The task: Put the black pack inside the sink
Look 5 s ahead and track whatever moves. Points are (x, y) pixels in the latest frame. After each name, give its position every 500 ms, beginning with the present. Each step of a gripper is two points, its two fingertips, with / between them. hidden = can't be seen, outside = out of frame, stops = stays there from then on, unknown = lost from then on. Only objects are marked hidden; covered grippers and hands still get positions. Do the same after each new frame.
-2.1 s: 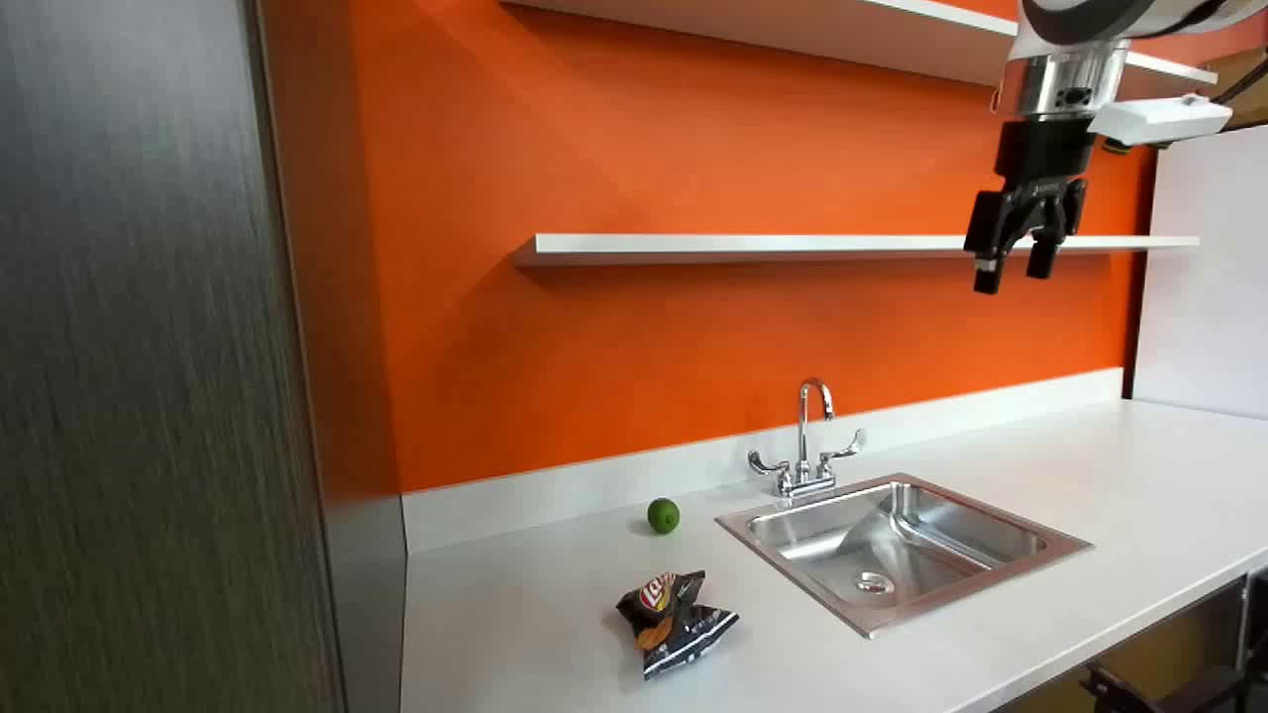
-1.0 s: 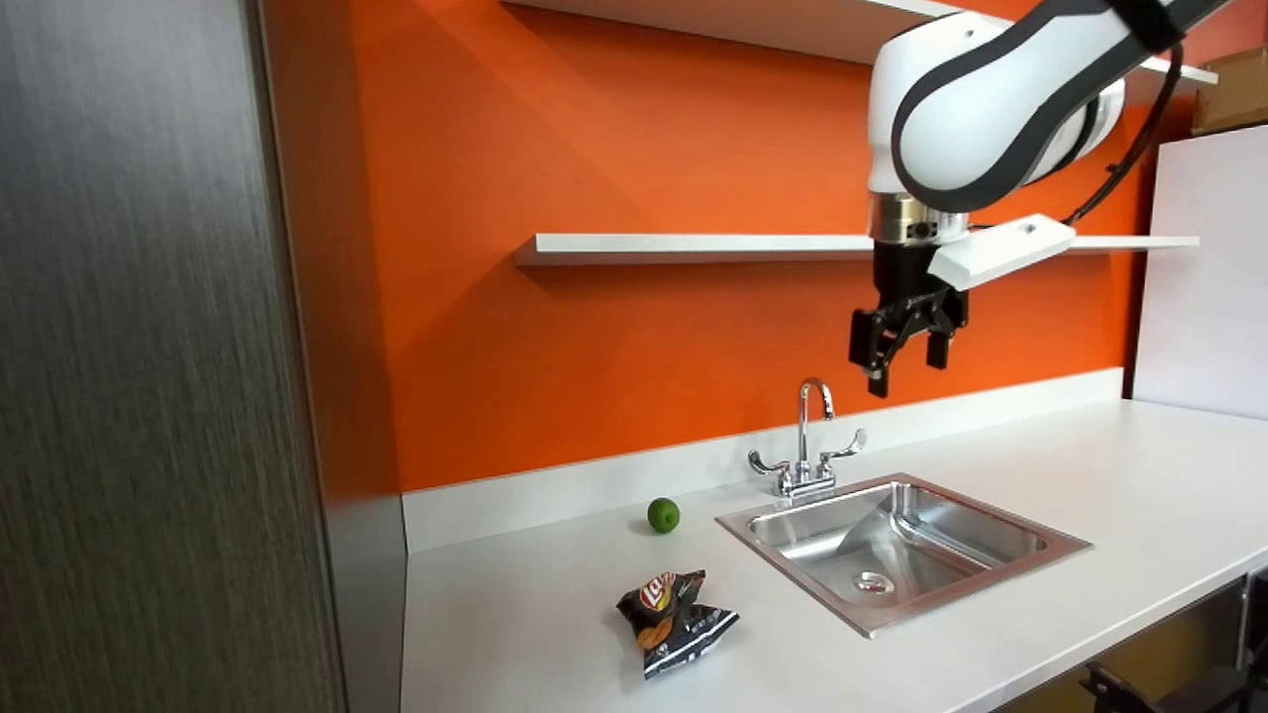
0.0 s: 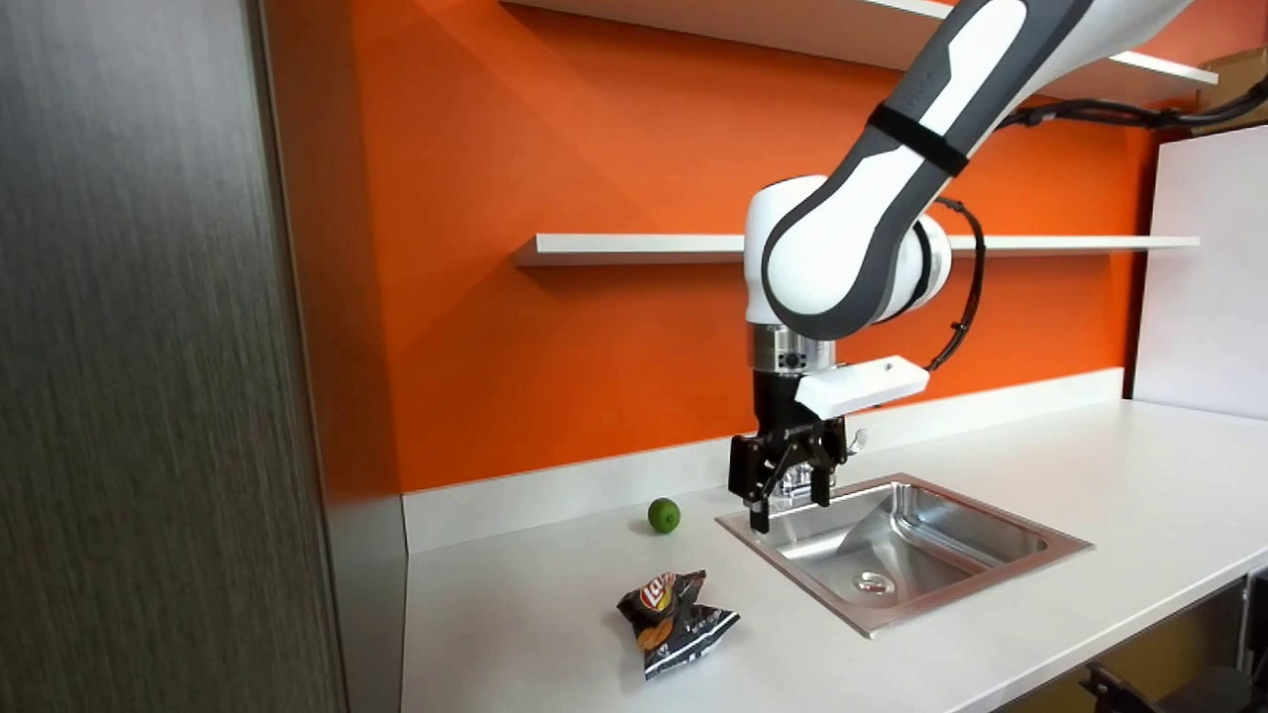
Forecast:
black chip bag: (676, 622) (676, 622) (676, 622) (676, 622) (676, 622) (676, 622) (687, 620) (696, 611) (696, 566) (745, 521) (811, 485)
gripper: (815, 502)/(763, 527) (761, 529)/(710, 556) (734, 546)/(682, 578) (720, 569)/(665, 602) (718, 566)/(663, 596) (716, 580)/(661, 613) (707, 594)/(677, 612) (695, 599)/(695, 599) (693, 563)/(693, 563) (721, 495)/(721, 495) (808, 473)/(807, 473)

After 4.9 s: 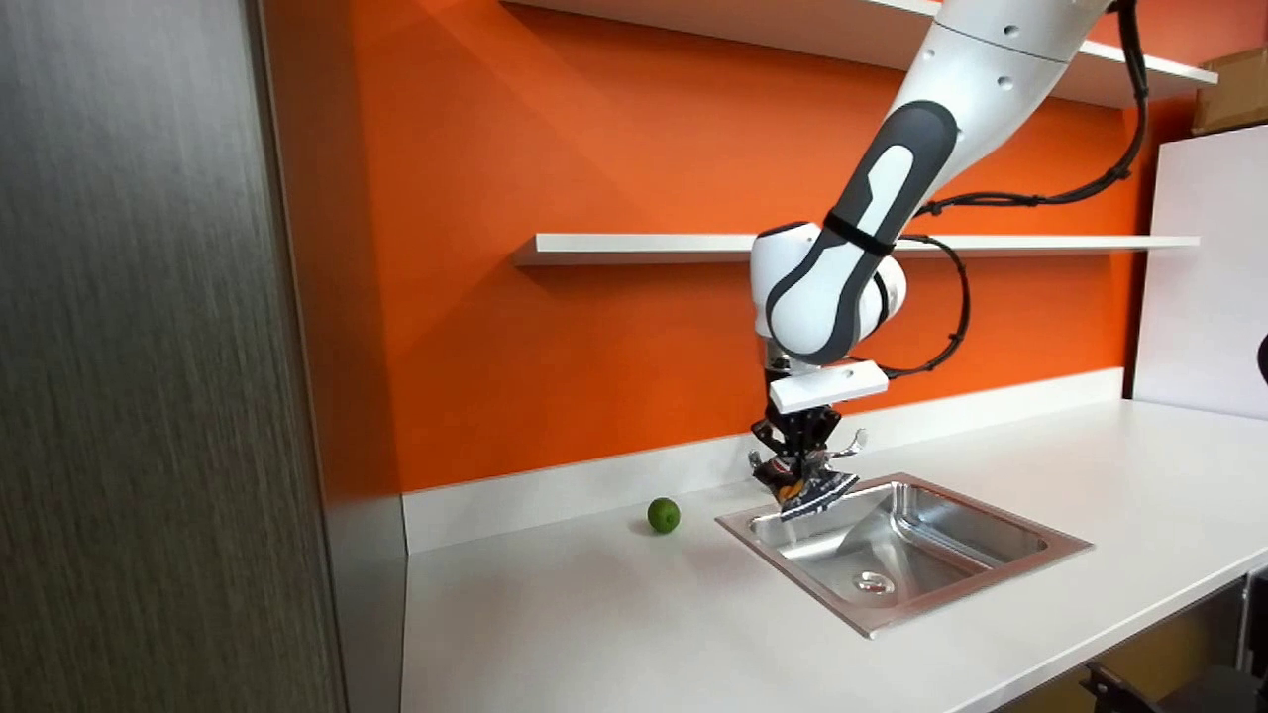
black chip bag: (804, 483) (851, 493) (872, 527) (879, 570) (883, 590) stops
gripper: (797, 474)/(796, 474) (850, 479)/(850, 479) (870, 518)/(869, 518) (877, 562)/(877, 563) (886, 587)/(886, 587) (888, 587)/(886, 588) (897, 573)/(868, 579) (902, 544)/(854, 555) (889, 524)/(844, 537) (919, 519)/(875, 537) (958, 510)/(917, 533)

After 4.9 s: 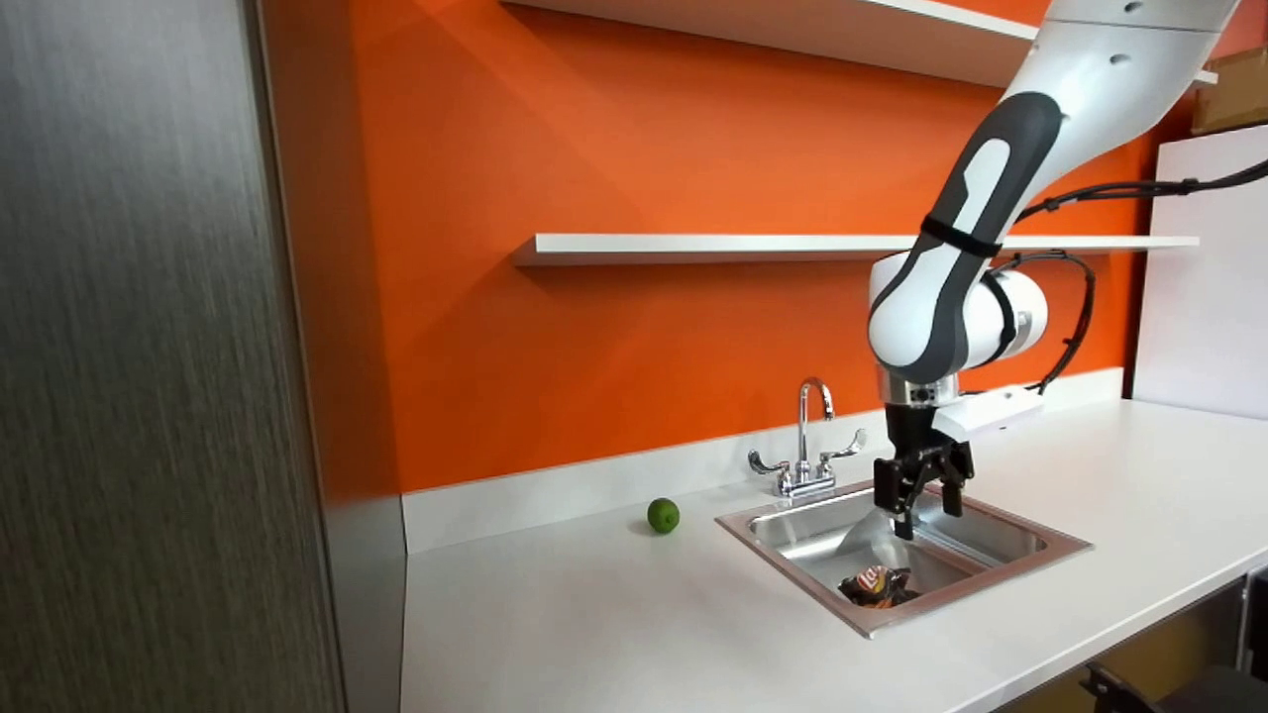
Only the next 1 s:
gripper: (950, 514)/(909, 537) (985, 493)/(942, 518) (994, 481)/(951, 506)

